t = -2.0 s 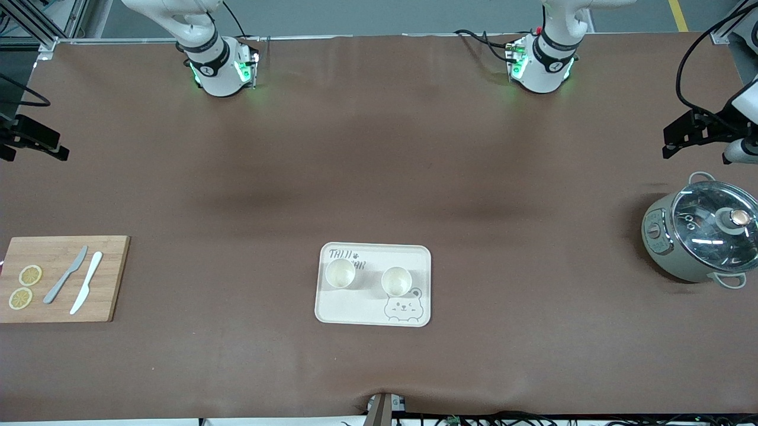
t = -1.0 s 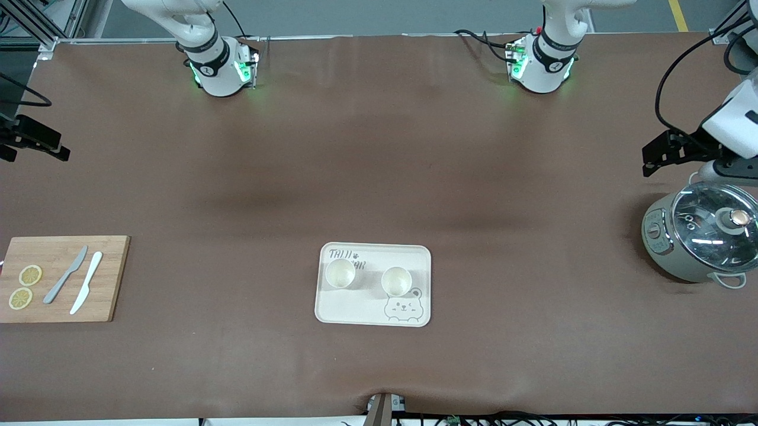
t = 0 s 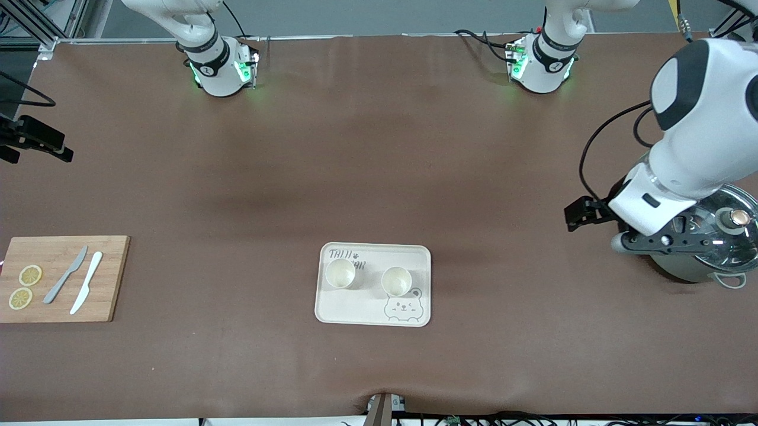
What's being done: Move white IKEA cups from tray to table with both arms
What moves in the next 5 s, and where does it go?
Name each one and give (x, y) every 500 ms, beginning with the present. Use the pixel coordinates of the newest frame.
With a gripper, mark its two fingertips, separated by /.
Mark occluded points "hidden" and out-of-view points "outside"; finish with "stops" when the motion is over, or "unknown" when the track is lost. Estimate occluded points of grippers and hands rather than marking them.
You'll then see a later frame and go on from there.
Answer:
robot's left gripper: (569, 228)/(615, 230) (525, 252)/(568, 253) (472, 261)/(512, 264) (440, 267)/(477, 269) (420, 274)/(456, 275) (408, 280)/(442, 281) (397, 284)/(431, 283) (392, 285)/(422, 283) (401, 285)/(406, 284) (405, 287)/(406, 287) (419, 278)/(420, 278)
robot's right gripper: (21, 159)/(71, 158) (39, 165)/(88, 163) (83, 171)/(131, 172) (126, 180)/(172, 184) (177, 197)/(217, 207) (232, 228)/(269, 238) (271, 249)/(305, 259) (286, 256)/(319, 266) (298, 260)/(330, 269) (302, 264)/(333, 273) (309, 266)/(340, 274)

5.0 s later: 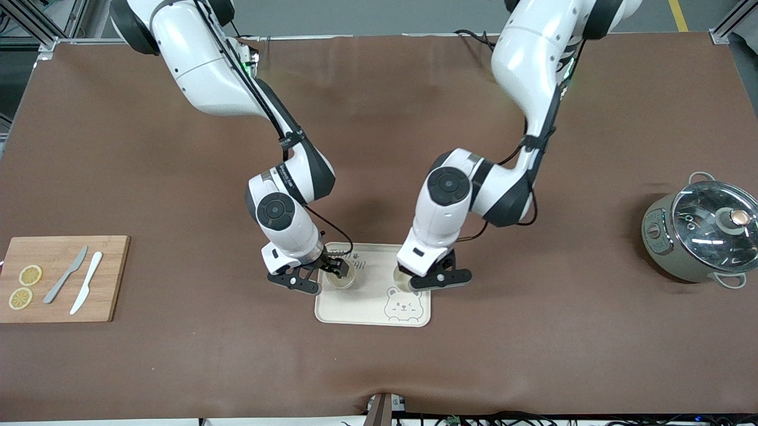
white cup: (340, 273) (339, 273) (339, 273) (339, 273) (336, 273) (336, 273) (327, 265) (260, 245) (183, 237) (139, 240) (135, 245)
white cup: (407, 277) (469, 242) (511, 216) (536, 205) (550, 199) (553, 200) (550, 208) (544, 208) (537, 207) stops
robot's left gripper: (421, 277)/(422, 277) (481, 246)/(483, 246) (523, 221)/(525, 221) (550, 208)/(551, 208) (563, 203)/(564, 203) (565, 204)/(566, 204) (562, 211)/(563, 212) (559, 212)/(560, 213) (545, 210)/(546, 210) stops
robot's right gripper: (310, 266)/(340, 274) (315, 267)/(345, 275) (317, 269)/(344, 276) (325, 272)/(338, 276) (330, 274)/(332, 275) (330, 275)/(331, 276) (322, 264)/(324, 264) (261, 241)/(263, 242) (156, 241)/(157, 241) (126, 244)/(128, 243) (122, 254)/(123, 254)

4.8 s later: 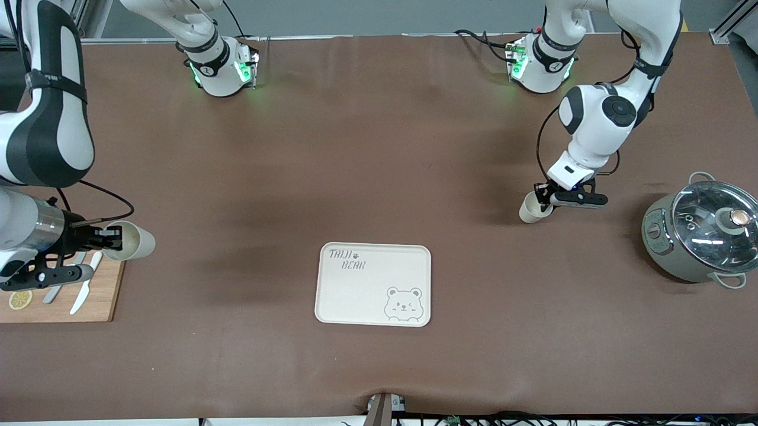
white cup: (129, 241) (145, 251) (156, 253) (168, 256) (177, 259) (183, 262) (186, 263) stops
robot's left gripper: (542, 210)/(549, 210) (538, 209)/(554, 211) (538, 209)/(557, 212) (537, 207)/(557, 209) (540, 194)/(563, 198) (548, 197)/(582, 202) (573, 209)/(609, 212) (597, 222)/(637, 226) (620, 211)/(663, 212) (644, 189)/(693, 192) (659, 162)/(710, 165)
robot's right gripper: (118, 246)/(120, 246) (134, 257)/(135, 256) (146, 259)/(147, 259) (156, 261)/(158, 261) (168, 264)/(170, 264) (174, 267)/(175, 267) (176, 268)/(177, 268) (178, 269)/(179, 269) (180, 270)/(182, 269) (173, 270)/(188, 269) (163, 270)/(194, 267)

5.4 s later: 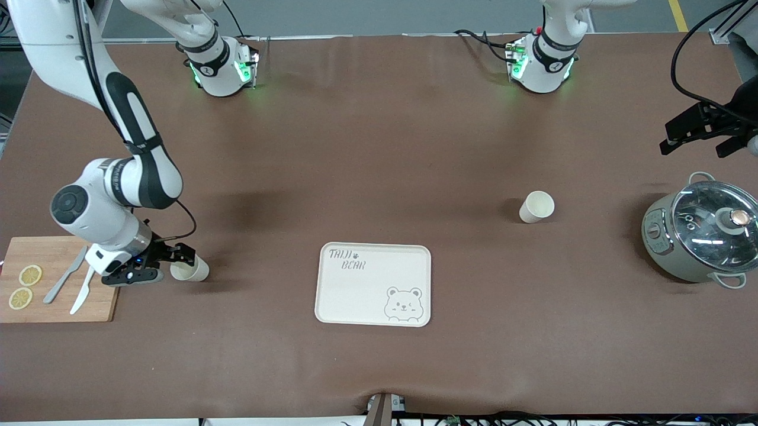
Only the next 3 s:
robot's left gripper: (663, 151)/(715, 153) (661, 170)/(712, 172) (668, 177)/(719, 179) (669, 177)/(721, 179) (661, 169)/(715, 172) stops
robot's right gripper: (158, 267)/(190, 263) (136, 251)/(171, 246) (91, 219)/(132, 213) (43, 180)/(91, 177) (18, 157)/(68, 153) stops

